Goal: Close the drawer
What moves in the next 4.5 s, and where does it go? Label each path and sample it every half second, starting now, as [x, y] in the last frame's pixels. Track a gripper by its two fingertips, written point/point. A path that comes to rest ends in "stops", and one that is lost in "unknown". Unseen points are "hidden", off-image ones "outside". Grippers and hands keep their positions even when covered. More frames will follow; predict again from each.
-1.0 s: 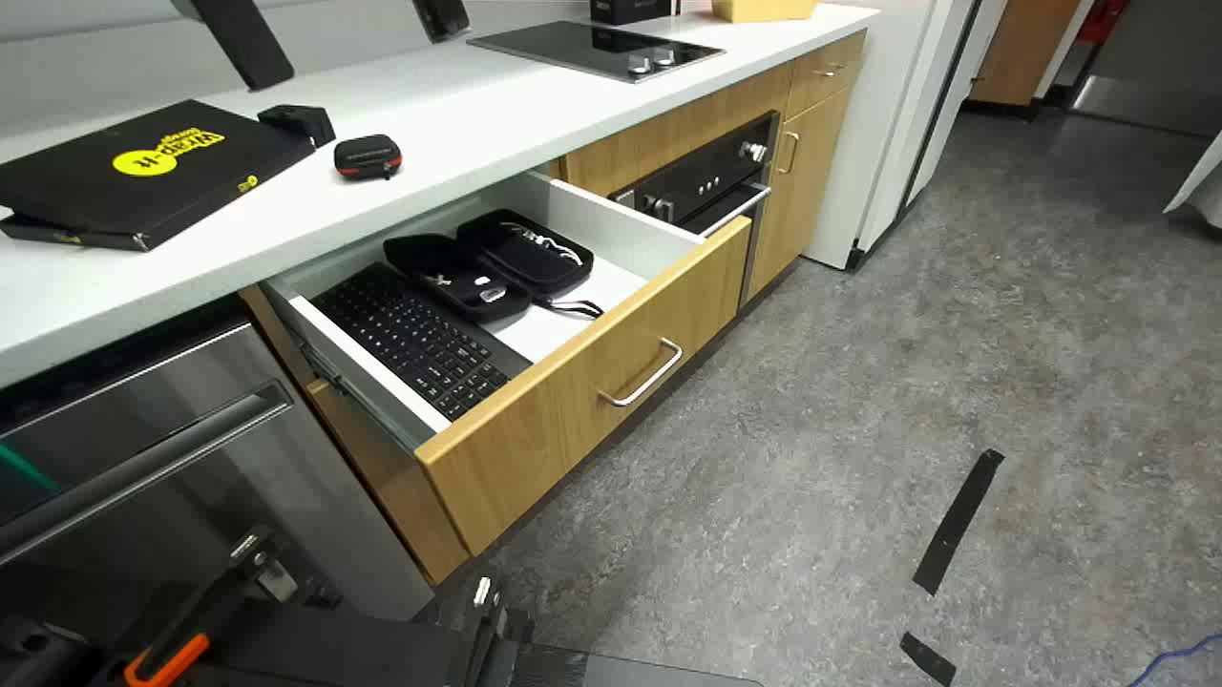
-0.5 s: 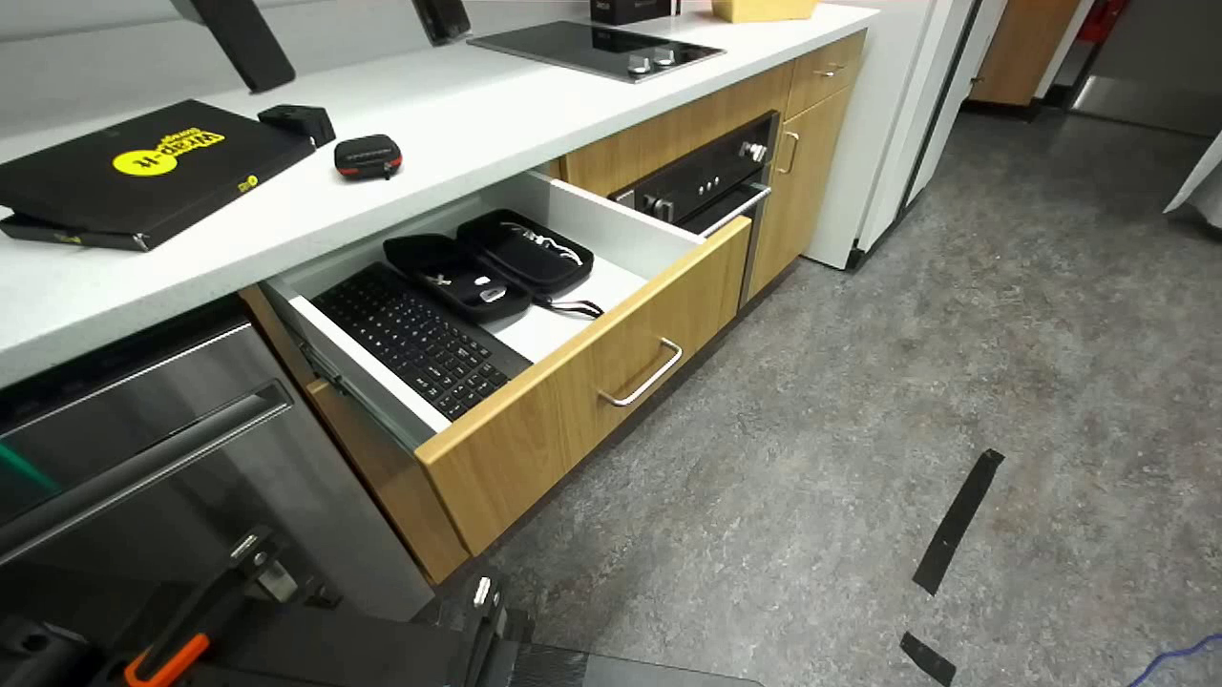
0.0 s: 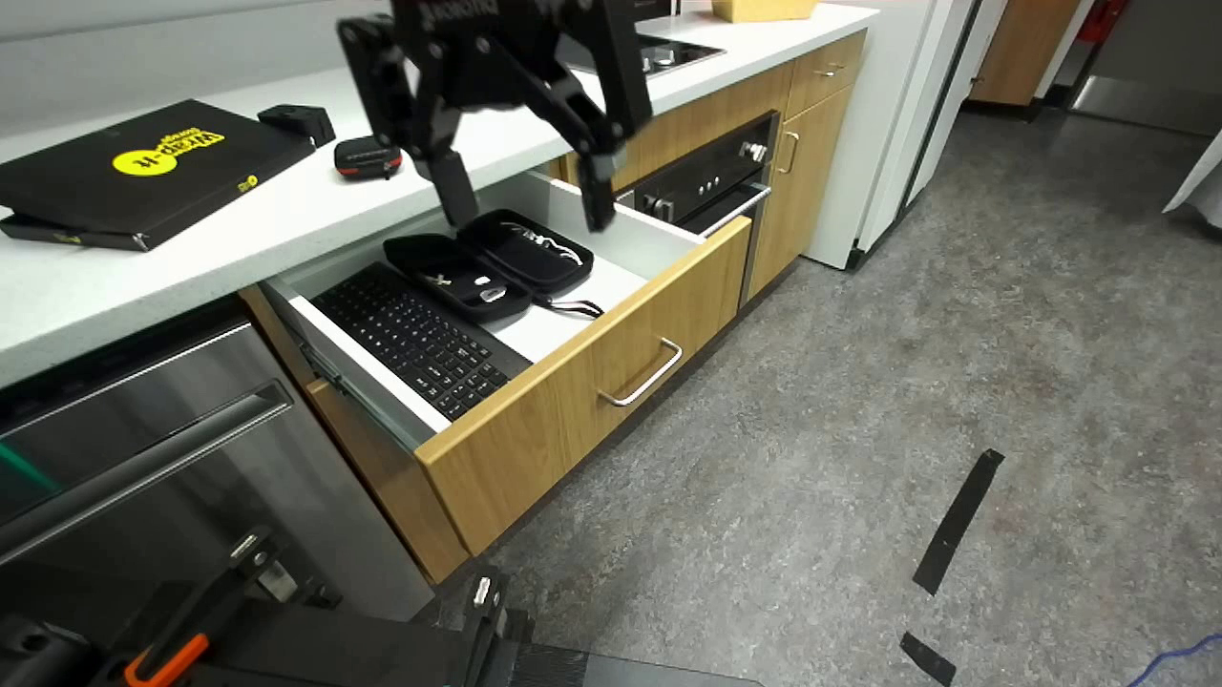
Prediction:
wooden drawer with metal handle: [523, 340] [523, 340] [523, 340] [521, 339] [483, 321] [446, 304] [420, 291] [411, 285] [402, 278] [397, 275]
black robot gripper: [464, 221]/[600, 227] [573, 274]/[684, 297] [618, 294]/[718, 320] [688, 325]/[769, 352] [634, 309]/[702, 335] [580, 292]/[634, 319] [540, 280]/[585, 308] [520, 272]/[565, 304] [500, 265]/[544, 300] [489, 261]/[533, 298]

